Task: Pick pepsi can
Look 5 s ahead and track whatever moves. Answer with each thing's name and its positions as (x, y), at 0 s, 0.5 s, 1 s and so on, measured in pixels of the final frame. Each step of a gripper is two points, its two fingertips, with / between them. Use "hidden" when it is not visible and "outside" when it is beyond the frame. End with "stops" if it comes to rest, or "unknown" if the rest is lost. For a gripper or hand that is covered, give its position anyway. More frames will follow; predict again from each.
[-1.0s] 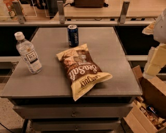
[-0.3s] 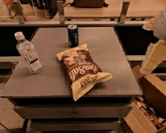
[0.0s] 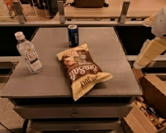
blue pepsi can: (73, 36) (73, 36) (73, 36) (73, 36) (73, 36) (73, 36) (72, 36) (71, 36) (70, 36) (68, 36) (67, 35)
robot gripper with yellow fingers: (136, 66)/(143, 23) (116, 54)/(128, 17) (99, 46)/(113, 15) (84, 42)/(98, 16) (78, 42)/(92, 17) (74, 44)/(88, 19) (67, 46)/(81, 24) (62, 47)/(75, 28) (61, 47)/(73, 29) (61, 42)/(68, 32) (62, 38)/(64, 33)

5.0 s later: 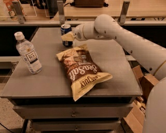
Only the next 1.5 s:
blue pepsi can: (67, 35) (66, 33) (65, 30) (70, 26)
robot gripper with yellow fingers: (62, 38)/(64, 33) (61, 36)/(63, 31) (60, 32)/(63, 27) (65, 28)/(68, 23)

